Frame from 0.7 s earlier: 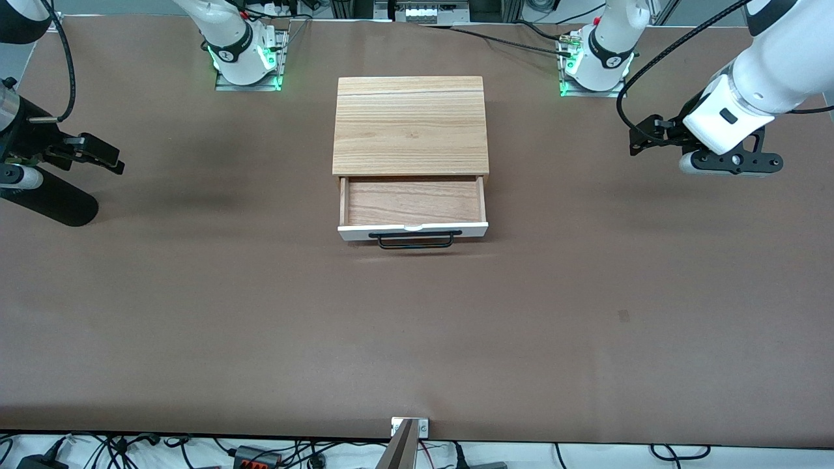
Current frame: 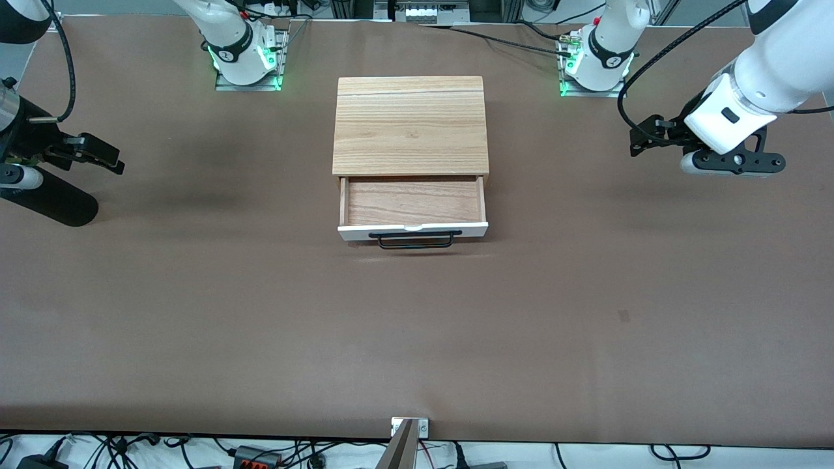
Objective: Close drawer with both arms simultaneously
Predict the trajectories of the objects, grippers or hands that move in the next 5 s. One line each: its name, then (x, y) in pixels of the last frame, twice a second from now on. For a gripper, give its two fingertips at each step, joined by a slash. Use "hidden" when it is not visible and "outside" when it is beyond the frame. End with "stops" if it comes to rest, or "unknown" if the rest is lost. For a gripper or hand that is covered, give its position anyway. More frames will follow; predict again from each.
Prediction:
wooden drawer with white front and black handle: (413, 194) (413, 194) (413, 194) (413, 194) (413, 194) (413, 194) (413, 194) (413, 194) (413, 185) (413, 174) (412, 161)
robot's left gripper: (633, 152)/(682, 154) (622, 161)/(670, 165) (581, 180)/(628, 185) (529, 208)/(573, 211) (498, 237)/(539, 241) (480, 245)/(519, 250) (471, 241)/(510, 248) (474, 235)/(512, 242) (474, 224)/(511, 230) (472, 207)/(509, 213) (467, 193)/(503, 199)
robot's right gripper: (72, 166)/(120, 170) (78, 167)/(126, 170) (150, 189)/(194, 187) (239, 250)/(276, 247) (295, 268)/(330, 266) (313, 262)/(349, 258) (318, 254)/(353, 250) (317, 244)/(352, 241) (317, 235)/(352, 231) (318, 221)/(353, 217) (321, 203)/(356, 197)

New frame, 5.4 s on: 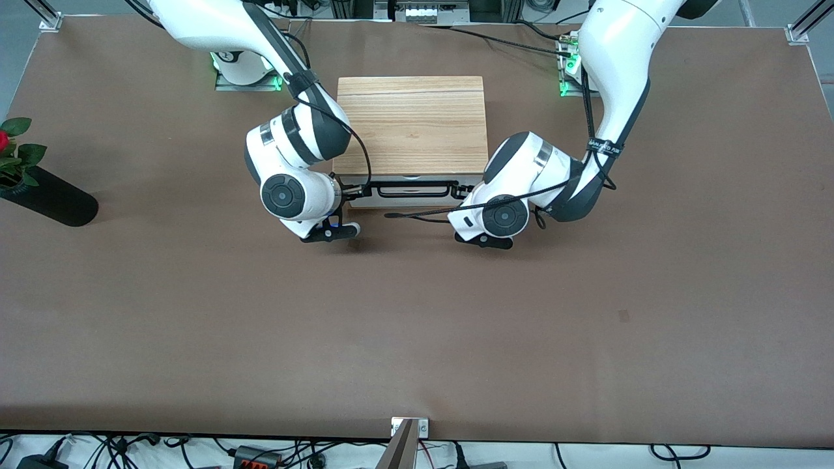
robot's left gripper: (465, 190)/(500, 195) (464, 193)/(500, 198) (481, 223)/(521, 225) (552, 222)/(597, 220) (628, 225)/(675, 216) (638, 200)/(688, 192) (612, 185)/(660, 177) (613, 177)/(659, 166) (613, 176)/(659, 164) (610, 176)/(656, 166) (617, 175)/(665, 169)
robot's right gripper: (326, 197)/(361, 192) (325, 196)/(361, 192) (258, 220)/(300, 219) (117, 198)/(166, 199) (63, 169)/(115, 167) (36, 152)/(87, 152) (50, 156)/(99, 155) stops

